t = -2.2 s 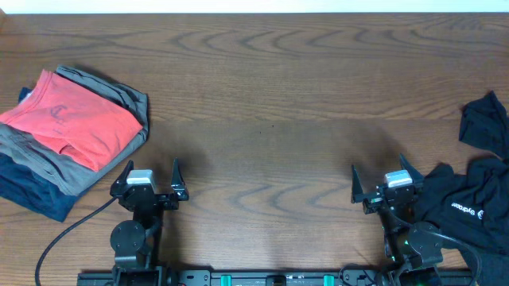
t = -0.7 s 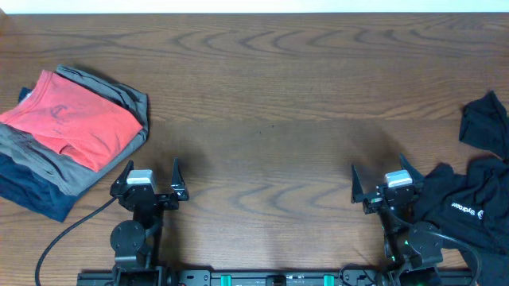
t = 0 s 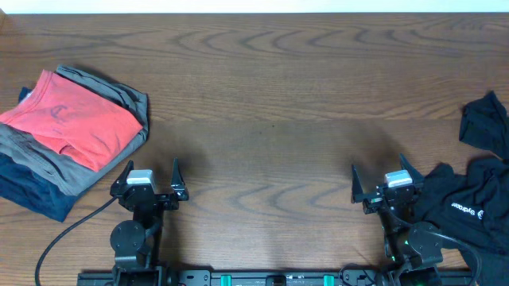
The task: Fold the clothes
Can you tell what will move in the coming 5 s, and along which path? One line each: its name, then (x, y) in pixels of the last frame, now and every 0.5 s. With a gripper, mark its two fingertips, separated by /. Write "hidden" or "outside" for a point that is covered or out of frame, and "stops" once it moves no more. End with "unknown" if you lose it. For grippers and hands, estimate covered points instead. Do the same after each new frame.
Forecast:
black polo shirt: (474, 199) (474, 199) (474, 199) (474, 199) (474, 199) (454, 190) (422, 175) (358, 147) (350, 142) (350, 141) (346, 136)
robot's left gripper: (135, 163)/(176, 160) (135, 163)/(176, 160) (137, 165)/(177, 162) (150, 181)/(189, 176) (154, 190)/(192, 183) (154, 191)/(192, 183) (153, 179)/(191, 172) (152, 168)/(189, 159) (186, 171)/(216, 158) (242, 170)/(272, 166) (255, 160)/(255, 160)
robot's right gripper: (353, 165)/(397, 156) (353, 165)/(397, 156) (351, 166)/(394, 158) (365, 172)/(408, 173) (386, 179)/(428, 195) (409, 202)/(422, 210) (336, 139)/(336, 139) (302, 124)/(330, 124) (367, 148)/(400, 160) (375, 167)/(411, 181) (377, 168)/(411, 182)

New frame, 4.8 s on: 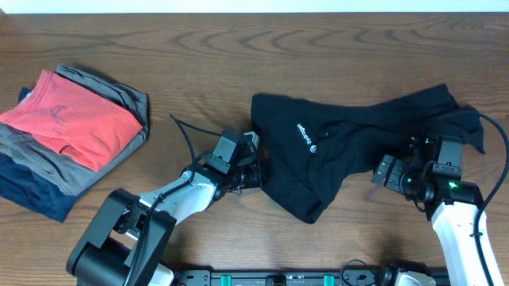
black polo shirt: (350, 141) (334, 126) (319, 115) (316, 115) (313, 115) (311, 122) (309, 138) stops
robot's left gripper: (265, 174)/(270, 173) (205, 103)/(222, 93) (234, 109)/(265, 105) (244, 94)/(277, 101) (271, 108)/(278, 110) (250, 158)/(251, 159) (238, 166)/(267, 178) (234, 162)/(266, 172) (238, 162)/(262, 170) (242, 153)/(269, 160) (248, 162)/(250, 162)
robot's right gripper: (376, 168)/(412, 183) (377, 168)/(411, 182) (377, 167)/(413, 182) (377, 167)/(413, 183) (377, 167)/(413, 183) (377, 167)/(413, 183) (377, 169)/(413, 184) (377, 172)/(414, 187) (378, 172)/(414, 187) (378, 173)/(414, 189) (382, 180)/(419, 199)

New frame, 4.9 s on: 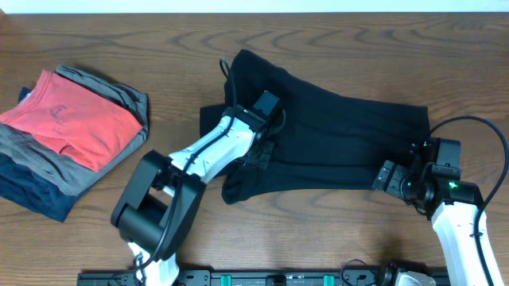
black polo shirt: (309, 137) (311, 135) (311, 135) (311, 135) (311, 135) (311, 135) (311, 135) (301, 137) (295, 145) (297, 161) (299, 177)
robot's left gripper: (251, 161)/(252, 161) (240, 166)/(244, 167) (242, 166)/(245, 167) (242, 166)/(245, 167) (242, 166)/(245, 167) (242, 166)/(246, 167) (240, 166)/(244, 167) (224, 156)/(228, 157) (193, 155)/(198, 156) (223, 139)/(227, 140) (260, 115)/(263, 116)
robot's right gripper: (378, 177)/(415, 193) (393, 177)/(427, 201) (374, 182)/(397, 212) (390, 169)/(402, 203) (401, 186)/(407, 203) (402, 192)/(405, 200) (407, 191)/(407, 191) (444, 171)/(444, 171) (474, 170)/(474, 170) (468, 163)/(468, 163) (456, 159)/(456, 159)

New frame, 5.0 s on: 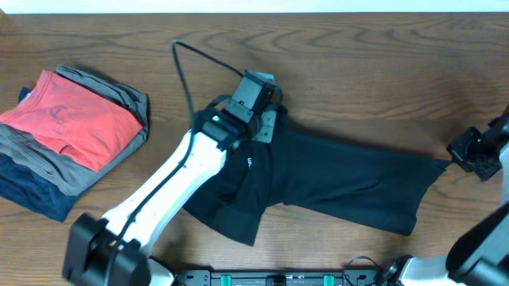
black polo shirt: (299, 177) (295, 175) (294, 174) (294, 174) (294, 174) (294, 173) (294, 173) (296, 171) (297, 170) (306, 169) (296, 178)
robot's left gripper: (260, 115)/(263, 116) (264, 113)/(267, 114) (263, 116)/(266, 117) (262, 117)/(265, 118) (262, 117)/(265, 118) (261, 120)/(264, 120) (259, 122)/(263, 123) (259, 122)/(263, 123) (258, 124)/(260, 125) (225, 133)/(226, 133) (194, 169)/(195, 169)
robot's right gripper: (456, 159)/(456, 159) (426, 147)/(445, 173) (404, 143)/(420, 169) (412, 142)/(424, 168) (417, 150)/(423, 163) (415, 144)/(424, 161) (414, 143)/(425, 160) (421, 143)/(426, 152) (417, 159)/(417, 159) (457, 151)/(457, 151) (488, 157)/(488, 157)

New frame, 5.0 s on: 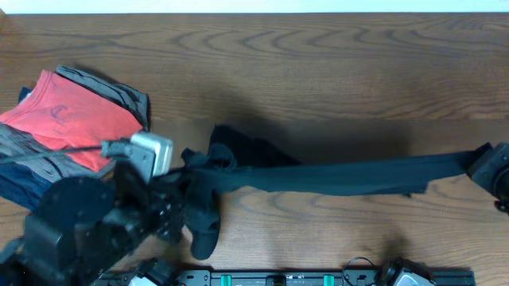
black polo shirt: (296, 178) (336, 132) (340, 42) (331, 63) (321, 124) (319, 137) (317, 132) (315, 131) (315, 131) (317, 133) (317, 139)
robot's left gripper: (194, 169)/(195, 169) (231, 70)/(232, 70) outside (213, 90)/(214, 90) (214, 189)/(215, 189) (221, 167)/(222, 167) (227, 135)/(229, 135) (205, 128)/(234, 124) (191, 136)/(218, 127) (204, 148)/(205, 148) (183, 173)/(184, 173)
robot's right gripper: (488, 157)/(488, 157) (473, 63)/(473, 63) outside (489, 97)/(489, 97) (465, 184)/(465, 184) (465, 182)/(465, 182) (443, 152)/(443, 152) (437, 148)/(446, 157) (419, 162)/(426, 168) (421, 176)/(427, 181) (432, 186)/(440, 193)

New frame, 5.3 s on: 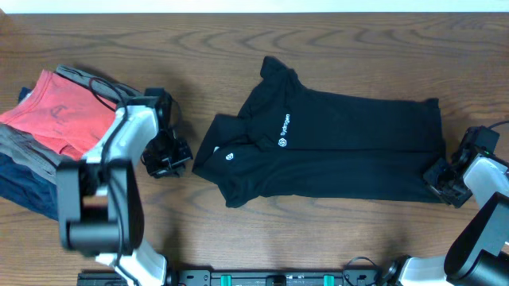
robot's left gripper: (180, 175)/(181, 174) (179, 168)/(199, 158) (201, 175)/(202, 175) (196, 192)/(197, 191) (179, 154)/(208, 140) (214, 110)/(246, 109) (241, 74)/(269, 72) (257, 79)/(264, 77) (263, 70)/(266, 69) (262, 88)/(266, 87) (262, 89)/(265, 88)
robot's right gripper: (433, 188)/(442, 195) (432, 187)/(442, 196) (432, 187)/(442, 196) (432, 189)/(441, 198) (432, 160)/(450, 177) (428, 157)/(447, 174) (426, 156)/(445, 173) (430, 154)/(445, 167) (426, 113)/(448, 127) (413, 99)/(434, 111) (426, 107)/(426, 107)

